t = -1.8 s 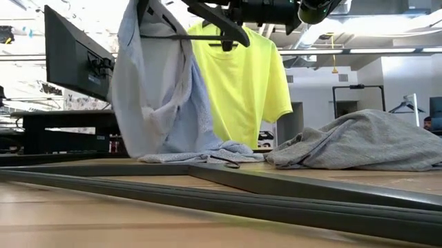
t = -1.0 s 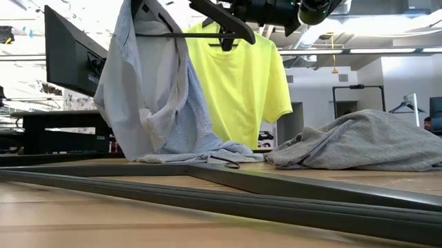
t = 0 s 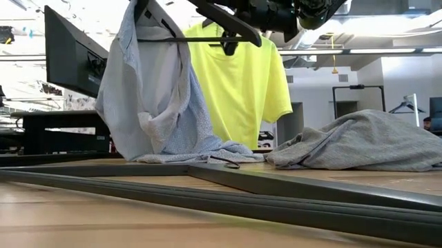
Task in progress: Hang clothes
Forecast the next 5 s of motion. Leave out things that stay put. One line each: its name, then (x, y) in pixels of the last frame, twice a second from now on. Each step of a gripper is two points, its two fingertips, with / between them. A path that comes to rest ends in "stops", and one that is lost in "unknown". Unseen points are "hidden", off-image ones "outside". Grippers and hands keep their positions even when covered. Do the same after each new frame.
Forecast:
light blue button-up shirt: (161, 93) (159, 93) (156, 93) (146, 88) (131, 83) (134, 82) (136, 81) (134, 79) (131, 77) (140, 79) (150, 82)
black clothes hanger: (186, 19) (187, 18) (188, 18) (180, 17) (164, 2) hidden hidden hidden hidden hidden hidden
robot's left gripper: (137, 3)/(133, 2) (136, 17)/(131, 16) (151, 5)/(146, 3) outside outside outside outside outside outside outside (139, 2)/(139, 1)
robot's right gripper: outside/(199, 2) outside outside outside/(205, 3) (259, 10)/(258, 22) (250, 28)/(251, 42) (208, 42)/(211, 54) (220, 60)/(220, 61) (246, 51)/(246, 51) (258, 37)/(258, 37) (263, 19)/(263, 19)

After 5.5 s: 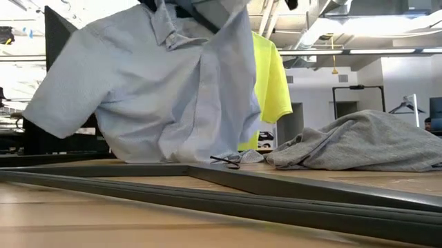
light blue button-up shirt: (159, 84) (163, 81) (166, 79) (172, 78) (192, 83) (212, 88) (222, 90) (218, 89) stops
black clothes hanger: (166, 21) (170, 12) (176, 7) (183, 5) (195, 14) (206, 23) (214, 29) (216, 29) stops
robot's left gripper: (155, 13)/(156, 12) outside outside outside outside (158, 10)/(161, 9) (156, 12)/(161, 10) (156, 12)/(161, 10) (154, 13)/(159, 11) (154, 14)/(158, 12) (146, 19)/(151, 17)
robot's right gripper: outside outside outside (234, 6)/(235, 14) (241, 24)/(241, 25) (248, 30)/(248, 31) (249, 19)/(250, 20) (239, 25)/(240, 26) (241, 29)/(242, 30) (243, 34)/(244, 35) (258, 30)/(264, 35)

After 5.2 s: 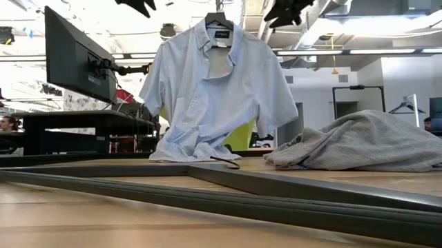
gray T-shirt: (360, 143) (360, 143) (360, 144) (345, 133) (305, 103) (254, 61) (366, 143) (367, 142) (368, 140) (366, 136) (346, 117)
robot's left gripper: (151, 16)/(156, 10) (146, 15)/(146, 4) (117, 63)/(115, 51) (135, 72)/(135, 59) (134, 71)/(137, 57) (168, 47)/(171, 29) (165, 50)/(168, 32) (165, 50)/(168, 32) (161, 53)/(165, 35) (159, 50)/(161, 31) (164, 47)/(167, 27)
robot's right gripper: (264, 22)/(269, 29) (264, 18)/(266, 36) (323, 89)/(334, 100) (346, 143)/(352, 148) (286, 30)/(286, 31) outside (432, 121)/(435, 125) (342, 12)/(342, 37) (363, 109)/(370, 107) (381, 157)/(385, 158) (316, 19)/(316, 19)

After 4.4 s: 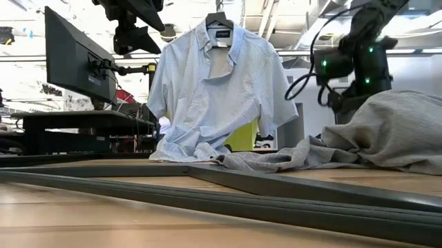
gray T-shirt: (369, 139) (352, 124) (321, 88) (359, 130) (366, 143) (366, 149) (370, 145) (373, 142) (374, 134) (363, 109) (349, 109)
robot's left gripper: (159, 51)/(162, 31) (161, 49)/(163, 29) (165, 46)/(169, 26) (172, 48)/(176, 28) (228, 89)/(234, 70) (219, 103)/(225, 85) (203, 109)/(208, 88) (189, 114)/(191, 94) (175, 118)/(174, 100) (184, 72)/(183, 52) (235, 63)/(240, 44)
robot's right gripper: (378, 152)/(384, 152) (326, 55)/(326, 55) outside outside (393, 68)/(402, 81) outside outside outside (424, 54)/(424, 54) (352, 29)/(352, 29) (334, 36)/(334, 36)

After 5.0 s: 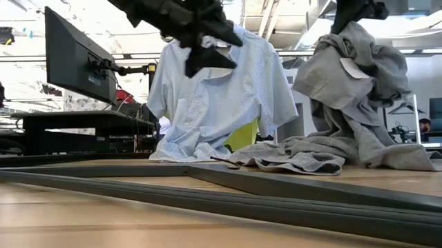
gray T-shirt: (349, 109) (344, 105) (341, 102) (331, 91) (292, 88) (269, 96) (219, 108) (214, 158) (220, 158) (250, 157) (267, 152)
robot's left gripper: (235, 63)/(240, 44) (264, 55)/(269, 38) (291, 65)/(297, 54) (284, 41)/(284, 40) outside outside outside (144, 37)/(141, 29) (60, 124)/(58, 119) (10, 198)/(10, 193) outside
robot's right gripper: (334, 36)/(334, 36) (322, 22)/(322, 22) (320, 19)/(320, 19) (322, 10)/(323, 11) (340, 12)/(342, 14) (350, 30)/(352, 33) outside (366, 36)/(371, 51) (314, 141)/(319, 146) (315, 163)/(316, 164) (284, 116)/(286, 119)

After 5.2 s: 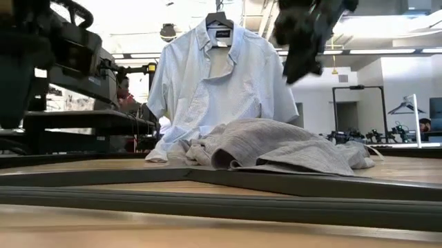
gray T-shirt: (269, 148) (269, 148) (270, 148) (271, 151) (272, 155) (275, 158) stops
black hanger with metal hook: (218, 194) (218, 194) (218, 194) (215, 188) (172, 182) (75, 192) (75, 192) (71, 190) (69, 189) (89, 184) (123, 177)
robot's left gripper: (3, 118)/(1, 112) (71, 126)/(57, 115) (62, 193)/(42, 191) (69, 201)/(65, 203) (81, 114)/(80, 114) (100, 74)/(100, 73) (102, 133)/(90, 134) (96, 159)/(82, 162) (106, 156)/(92, 160) (87, 177)/(83, 178) (98, 124)/(95, 125)
robot's right gripper: (285, 75)/(287, 82) (340, 23)/(345, 40) outside outside (392, 20)/(404, 48) outside outside outside/(341, 7) outside/(340, 6) outside/(339, 13) outside

